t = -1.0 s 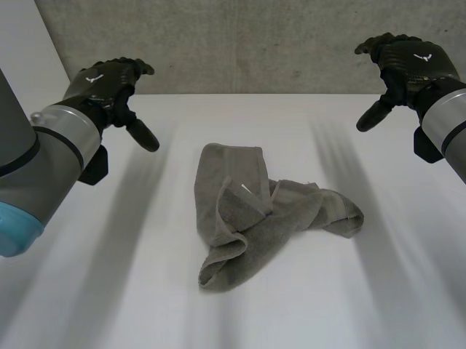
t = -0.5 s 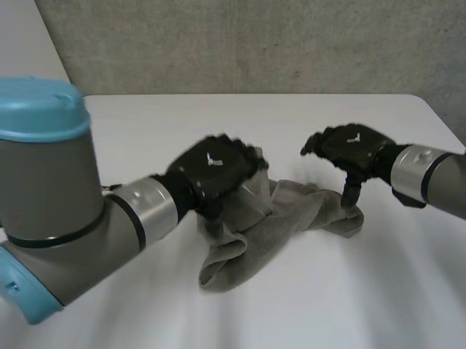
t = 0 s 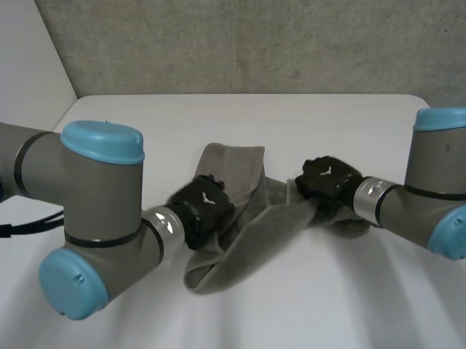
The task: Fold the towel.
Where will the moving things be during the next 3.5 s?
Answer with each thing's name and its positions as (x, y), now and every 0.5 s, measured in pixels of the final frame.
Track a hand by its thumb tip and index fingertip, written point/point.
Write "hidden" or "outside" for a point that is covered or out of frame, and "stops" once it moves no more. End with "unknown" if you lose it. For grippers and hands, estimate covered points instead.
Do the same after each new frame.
gray towel: (256, 217) (257, 219) (257, 220) (260, 222) (262, 225) (268, 187) (277, 55) (250, 173)
left robot hand: (222, 220)/(229, 210) (179, 212)/(189, 199) (181, 212)/(192, 198) (168, 217)/(178, 204) (155, 223)/(165, 209) (144, 228)/(154, 213) outside (142, 181)/(149, 168)
right robot hand: (312, 207)/(301, 194) (349, 212)/(303, 164) (323, 203)/(289, 167) (339, 207)/(313, 182) (354, 212)/(337, 198) (366, 215)/(356, 210) outside (377, 161)/(372, 156)

